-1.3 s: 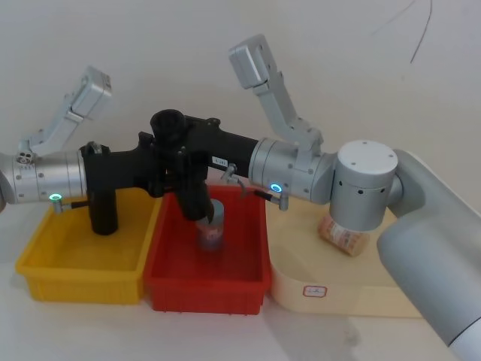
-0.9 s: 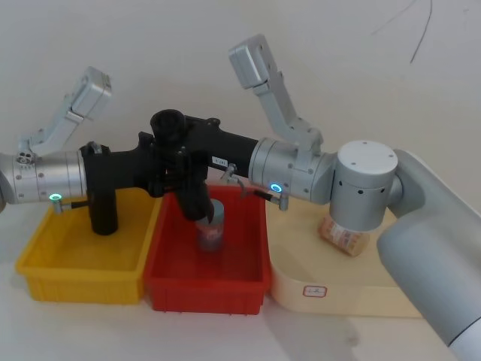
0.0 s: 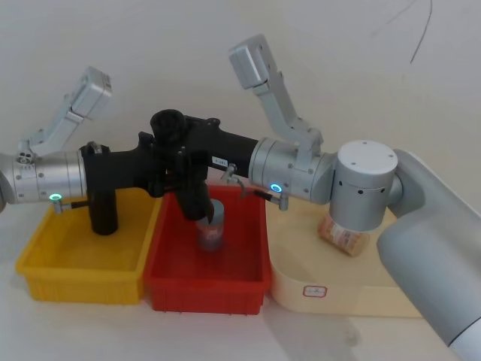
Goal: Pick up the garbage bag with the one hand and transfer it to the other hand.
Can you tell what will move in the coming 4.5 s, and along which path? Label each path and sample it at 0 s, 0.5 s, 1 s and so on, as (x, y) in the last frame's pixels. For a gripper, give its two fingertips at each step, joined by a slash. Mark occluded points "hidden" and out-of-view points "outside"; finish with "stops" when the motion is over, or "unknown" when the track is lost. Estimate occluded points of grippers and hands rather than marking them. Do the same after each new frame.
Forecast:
black garbage bag roll: (183, 165) (183, 165) (183, 165) (197, 162) (212, 159) (227, 156) (275, 156) (326, 190) (362, 249) (375, 269)
robot's left gripper: (201, 154)/(207, 172) (201, 154)/(207, 172) (200, 152)/(208, 173) (197, 145)/(210, 182) stops
robot's right gripper: (140, 137)/(158, 122) (140, 137)/(158, 122) (140, 137)/(158, 122) (140, 137)/(158, 122) (157, 131)/(176, 116) (193, 122)/(214, 109) (247, 119)/(269, 109) (296, 124)/(324, 114) (305, 129)/(350, 116) (310, 130)/(356, 117)

